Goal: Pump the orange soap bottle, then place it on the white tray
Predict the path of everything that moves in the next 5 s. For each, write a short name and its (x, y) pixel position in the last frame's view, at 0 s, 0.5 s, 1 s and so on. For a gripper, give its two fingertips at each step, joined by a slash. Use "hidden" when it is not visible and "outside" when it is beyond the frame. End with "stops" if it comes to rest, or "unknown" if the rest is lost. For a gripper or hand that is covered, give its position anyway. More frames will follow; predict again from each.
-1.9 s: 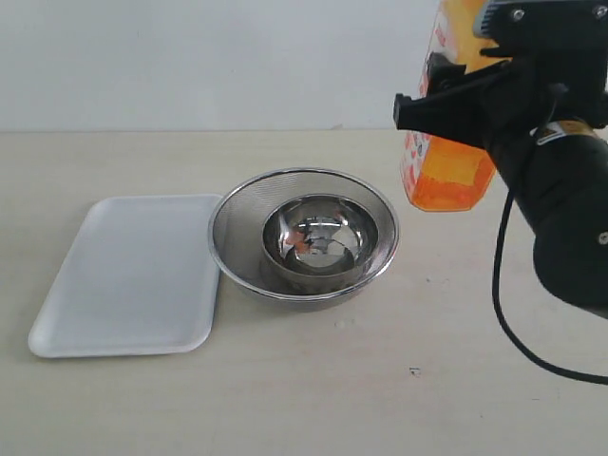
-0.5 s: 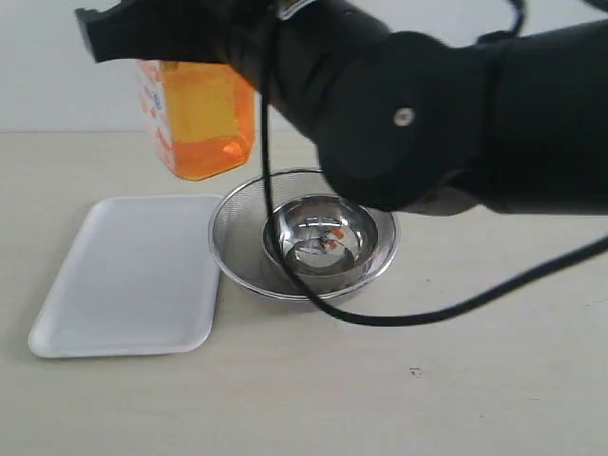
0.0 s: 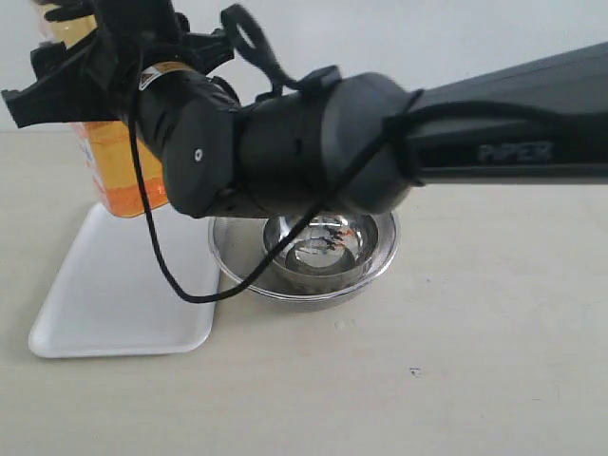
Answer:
orange soap pump bottle: (110, 110) (95, 163) (112, 171) (114, 178) stops
robot's right gripper: (49, 49)/(125, 27) (48, 134)/(112, 110) (67, 150)/(128, 127) (71, 159)/(131, 136) (46, 128)/(144, 97) (54, 81)/(161, 62) (82, 65)/(139, 53) (190, 53)/(193, 53) (292, 56)/(295, 55) (301, 54)/(304, 53) (324, 99)/(326, 99)

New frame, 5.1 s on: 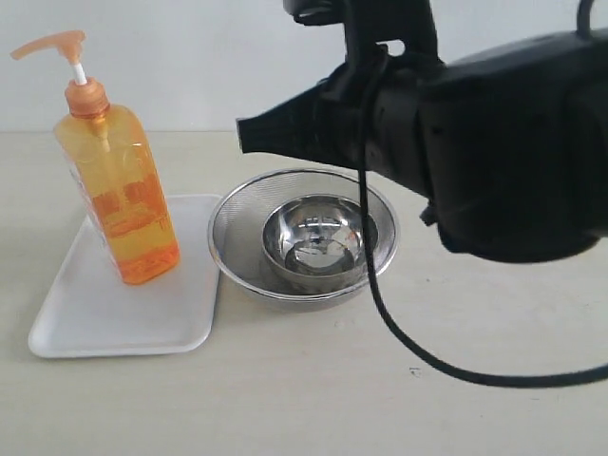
robot's right gripper: (336, 111)/(339, 111) (451, 121)/(454, 121) outside outside outside outside outside outside outside outside outside

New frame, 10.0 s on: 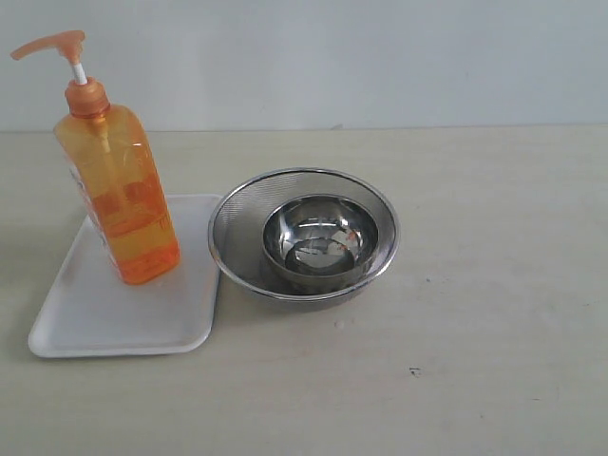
orange soap pump bottle: (116, 182) (116, 182) (120, 182) (128, 180) (125, 178) (111, 176) (99, 175) (97, 174) (97, 174) (102, 172) (106, 170)
robot's left gripper: outside (52, 203)/(57, 203) (83, 185)/(168, 177) (95, 188)/(181, 181) (52, 181)/(146, 172) (11, 198)/(113, 188) outside/(81, 192) (49, 207)/(143, 195) (55, 185)/(147, 173) (55, 176)/(147, 166) (67, 157)/(159, 150)

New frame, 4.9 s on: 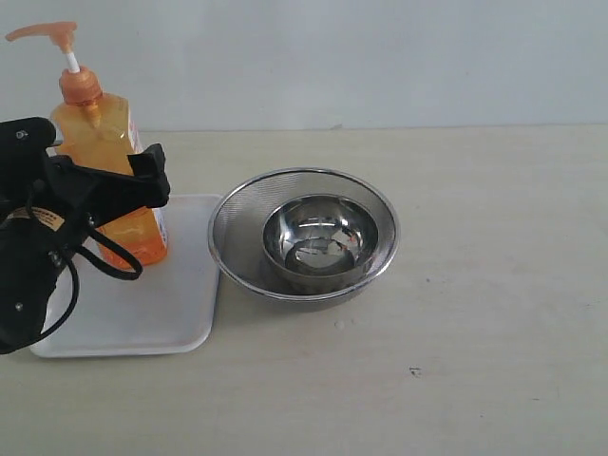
orange soap pump bottle: (106, 170) (105, 171) (105, 171) (105, 171) (106, 172) (103, 181) (107, 188) stops
robot's left gripper: (70, 162)/(161, 153) (49, 156)/(143, 148) (64, 150)/(155, 142) (64, 152)/(155, 146) (81, 146)/(144, 147) (75, 149)/(139, 151) (78, 163)/(141, 163) (76, 164)/(139, 165) (59, 158)/(153, 161) (40, 151)/(139, 158) (14, 178)/(115, 177)

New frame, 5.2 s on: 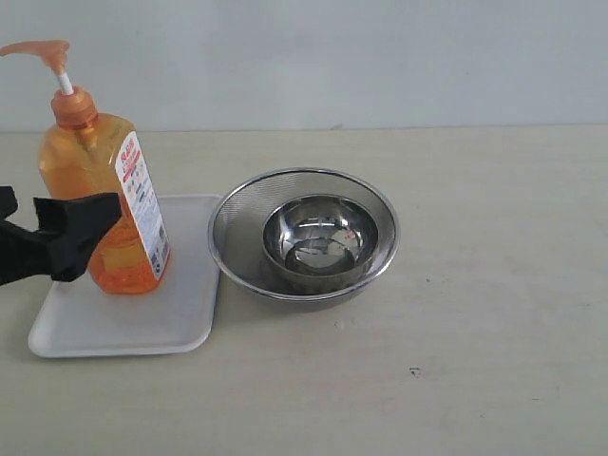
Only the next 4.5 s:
robot's left gripper: (14, 199)/(114, 205) outside/(21, 251) outside outside outside outside outside stops

